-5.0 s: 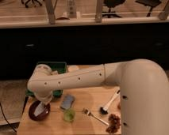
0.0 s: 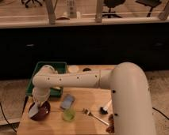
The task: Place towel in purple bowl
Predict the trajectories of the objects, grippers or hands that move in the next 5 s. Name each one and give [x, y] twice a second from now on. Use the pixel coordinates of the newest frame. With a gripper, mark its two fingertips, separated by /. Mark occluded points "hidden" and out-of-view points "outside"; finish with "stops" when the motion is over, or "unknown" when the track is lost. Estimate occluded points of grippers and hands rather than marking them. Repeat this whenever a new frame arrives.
robot's right gripper: [38, 106]/[36, 105] [39, 107]/[35, 104] [39, 107]/[35, 104] [40, 107]/[35, 104] [40, 106]/[36, 103] [40, 106]/[36, 103] [40, 106]/[36, 103] [40, 106]/[36, 103] [40, 106]/[36, 103] [42, 108]/[33, 101] [46, 110]/[30, 99]

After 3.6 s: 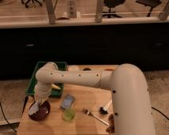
light gray towel: [34, 108] [34, 108] [34, 108] [36, 110] [41, 112] stops
robot's right gripper: [40, 106]/[36, 103] [39, 106]/[36, 103] [43, 109]/[32, 101] [46, 110]/[30, 99] [46, 110]/[30, 99] [47, 110]/[31, 99] stops

